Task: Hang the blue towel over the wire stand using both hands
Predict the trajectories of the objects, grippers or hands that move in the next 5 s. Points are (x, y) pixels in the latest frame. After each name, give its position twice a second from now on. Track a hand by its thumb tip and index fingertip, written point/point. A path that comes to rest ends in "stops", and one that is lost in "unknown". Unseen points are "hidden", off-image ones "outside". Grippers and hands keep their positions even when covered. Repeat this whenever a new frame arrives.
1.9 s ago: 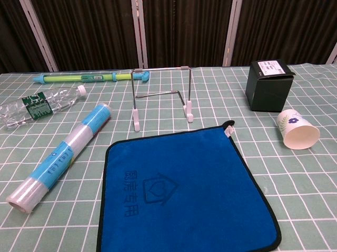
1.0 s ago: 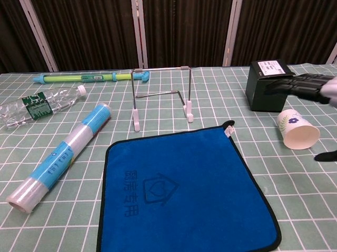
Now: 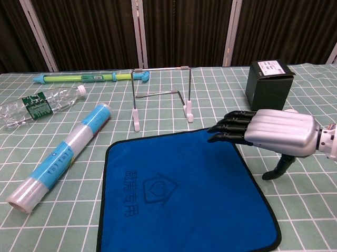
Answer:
left robot hand: outside outside outside outside outside (15, 172)/(54, 128) (65, 193)/(99, 158) (87, 198)/(118, 167) (99, 198)/(128, 171) (107, 197)/(136, 169) (113, 187)/(138, 167)
right robot hand: (262, 177)/(207, 141) (250, 177)/(195, 142) (250, 175)/(195, 142) (234, 175)/(189, 151) (229, 168)/(216, 166) (227, 167)/(216, 166) (226, 161)/(215, 161) (230, 158)/(219, 157) (234, 155)/(222, 154) (235, 157)/(223, 155) (237, 157)/(225, 155)

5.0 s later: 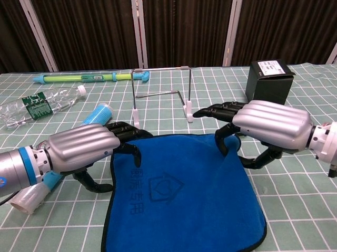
blue towel: (183, 192) (186, 191) (189, 187) (191, 153) (189, 88) (178, 50) (169, 45) (163, 65) (162, 75) (161, 83) (150, 92)
left robot hand: (113, 187)/(138, 167) (122, 181)/(135, 174) (128, 171)/(133, 172) (126, 132)/(132, 132) (116, 62)/(122, 61) (104, 24)/(109, 22) (97, 29)/(102, 26) (90, 51)/(95, 47) (92, 63)/(97, 59) (93, 73)/(98, 68) (89, 84)/(99, 63)
right robot hand: (237, 157)/(225, 155) (241, 156)/(229, 154) (244, 149)/(231, 147) (251, 110)/(234, 102) (255, 42)/(239, 28) (246, 8)/(232, 0) (233, 11)/(220, 4) (223, 34)/(215, 24) (219, 46)/(211, 36) (217, 54)/(209, 44) (210, 63)/(204, 29)

